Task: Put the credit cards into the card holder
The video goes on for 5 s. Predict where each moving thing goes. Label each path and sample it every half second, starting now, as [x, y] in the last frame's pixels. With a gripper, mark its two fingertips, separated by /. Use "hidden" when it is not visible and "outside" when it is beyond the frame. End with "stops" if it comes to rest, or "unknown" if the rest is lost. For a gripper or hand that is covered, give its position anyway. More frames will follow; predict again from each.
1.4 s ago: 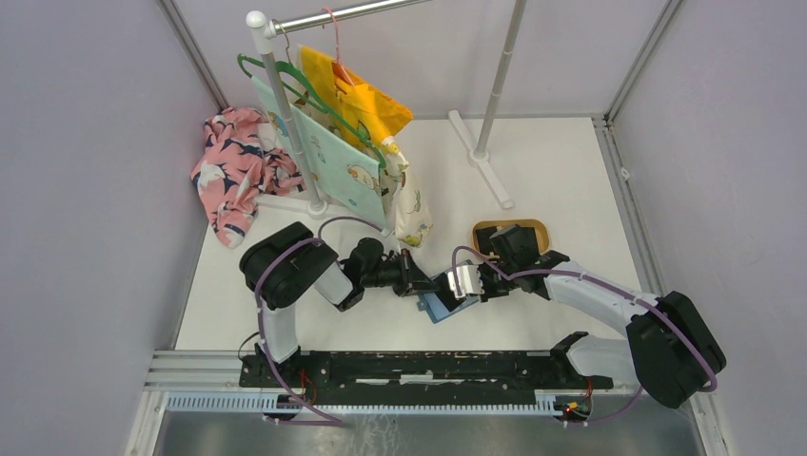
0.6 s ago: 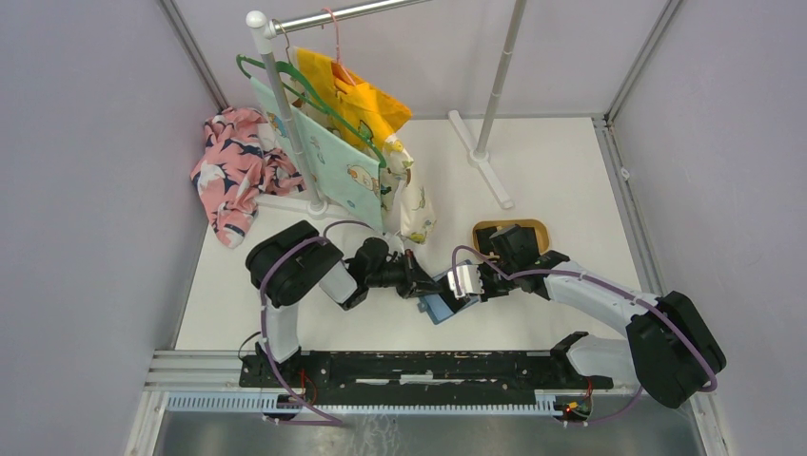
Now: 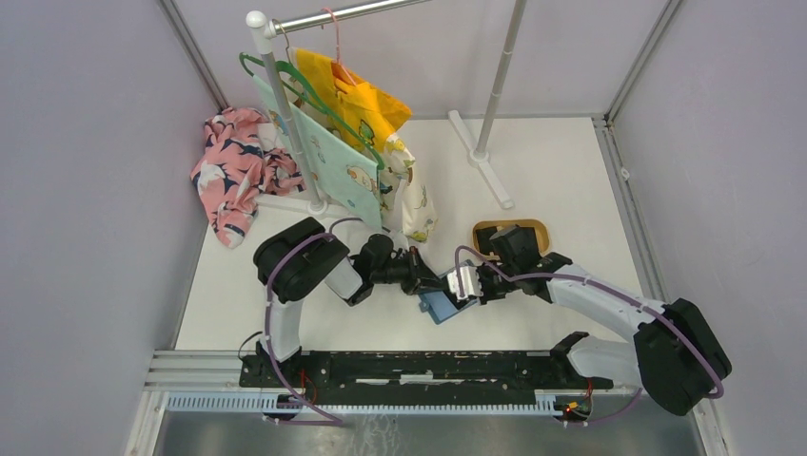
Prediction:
blue card holder: [450, 292] hidden hidden hidden [454, 292] [453, 287] [452, 282] stops
black credit card: [455, 292] hidden hidden hidden hidden [463, 273] hidden hidden [462, 273] stops
mint cloth on green hanger: [328, 151] [327, 151] [327, 151] [327, 151] [326, 151] [323, 152] [319, 154] [316, 156] [307, 163] stops
robot's left gripper: [447, 287]/[447, 287] [448, 288]/[448, 287] [447, 288]/[449, 287] [446, 288]/[451, 284] [446, 288]/[451, 284] [437, 281]/[443, 279] [415, 270]/[421, 271] [405, 274]/[412, 276] [399, 263]/[417, 271] stops
robot's right gripper: [467, 292]/[466, 290] [441, 309]/[441, 308] [444, 300]/[443, 299] [450, 292]/[450, 291] [460, 283]/[460, 281] [461, 310]/[460, 309] [455, 320]/[455, 319] [446, 301]/[445, 299] [487, 250]/[502, 216] [481, 229]/[502, 217] [484, 232]/[502, 230]

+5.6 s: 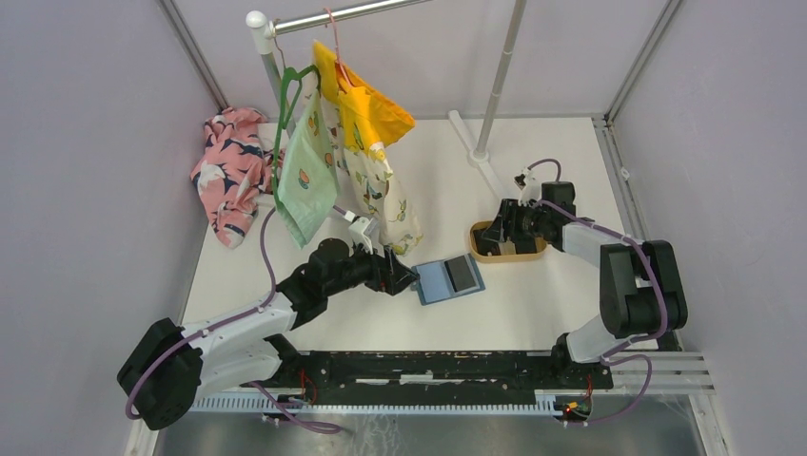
robot's right gripper: [483, 235]/[496, 235] [476, 235]/[484, 236] [470, 241]/[476, 243] [471, 244]/[480, 245] [470, 245]/[478, 247] [476, 242]/[483, 244] [468, 248]/[475, 250] [467, 249]/[474, 250] [473, 248]/[478, 249] [481, 244]/[486, 246] [492, 241]/[493, 242]

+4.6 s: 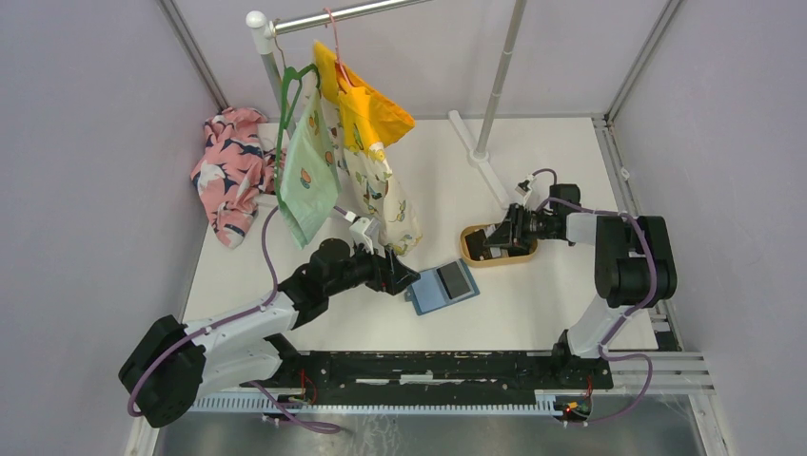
silver credit card: [496, 242] [496, 240] [502, 229] [476, 244] [460, 261] [449, 275] [444, 285] [442, 295] stops
mint cloth on green hanger: [306, 165] [306, 165] [313, 162] [318, 158] [322, 156] [325, 154] [331, 154] [336, 154] stops
robot's left gripper: [397, 266]/[418, 275] [398, 265]/[418, 274] [406, 267]/[425, 277] [419, 271]/[433, 281] [432, 274]/[440, 281] [444, 277]/[444, 277] [440, 288]/[440, 288] [437, 299]/[437, 299] stops
robot's right gripper: [485, 242]/[489, 244] [495, 241]/[495, 241] [512, 225]/[512, 225] [482, 242]/[482, 242] [455, 267]/[455, 267] [451, 272]/[451, 272] [455, 282]/[452, 268] [451, 293]/[448, 283] [454, 285]/[450, 274] [453, 292]/[450, 280] [447, 292]/[447, 292]

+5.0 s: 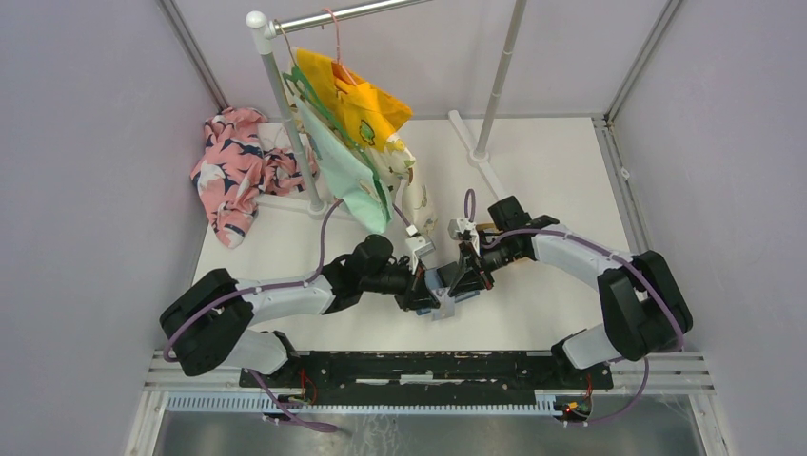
silver credit card: [443, 301] [454, 285] [454, 282] [453, 278] [454, 280] [448, 282] [444, 279] [443, 283] stops
robot's left gripper: [439, 304]/[439, 304] [430, 300]/[437, 308] [403, 297]/[418, 305] [399, 294]/[417, 301] [404, 295]/[405, 296] [401, 293]/[402, 293] stops
robot's right gripper: [447, 292]/[447, 292] [459, 276]/[459, 276] [460, 273]/[460, 273] [460, 267]/[460, 267] [461, 269]/[461, 269] [455, 271]/[455, 271] [451, 267]/[452, 267] [449, 272]/[449, 272] stops

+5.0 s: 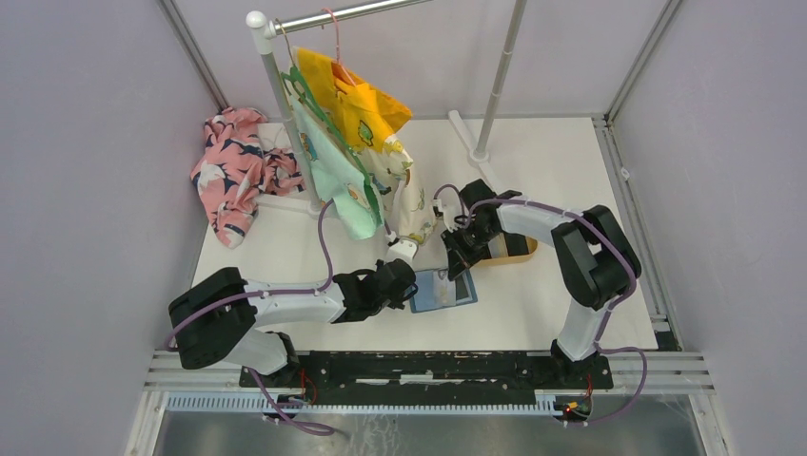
mint cloth on green hanger: [334, 157] [334, 157] [334, 157] [334, 157] [334, 157] [334, 157] [334, 157] [334, 157] [334, 156] [345, 157] [366, 160]
robot's left gripper: [400, 287]/[400, 287] [401, 287]/[401, 287] [403, 288]/[403, 288] [403, 288]/[403, 288] [403, 288]/[403, 288] [403, 288]/[403, 288] [405, 287]/[405, 287] [404, 287]/[406, 288] [415, 286]/[422, 290] [443, 294]/[447, 296] [465, 290]/[465, 290]

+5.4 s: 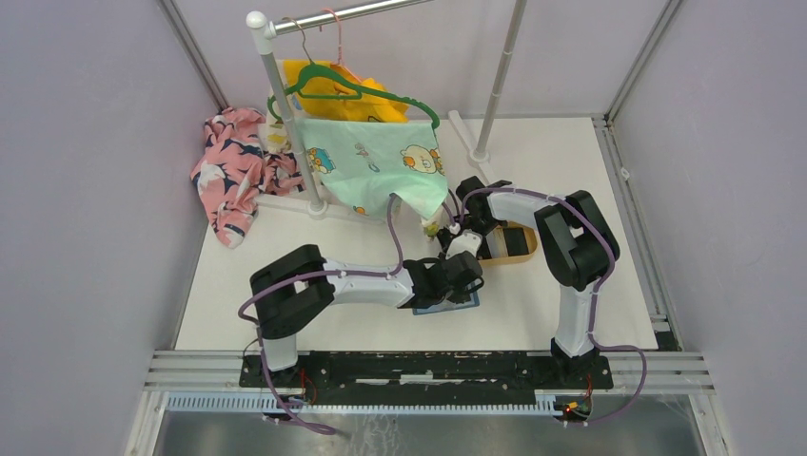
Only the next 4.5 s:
mint cloth on green hanger: [372, 157] [372, 157] [370, 157] [368, 157] [366, 157] [366, 157] [366, 157] [359, 158] [352, 159] [347, 157]
robot's left gripper: [459, 285]/[460, 285] [453, 284]/[455, 285] [445, 283]/[448, 284] [443, 284]/[445, 284] [444, 287]/[444, 287] [438, 287]/[438, 287] [447, 290]/[447, 290] [446, 295]/[447, 295] [428, 301]/[437, 305] [406, 296]/[410, 298]

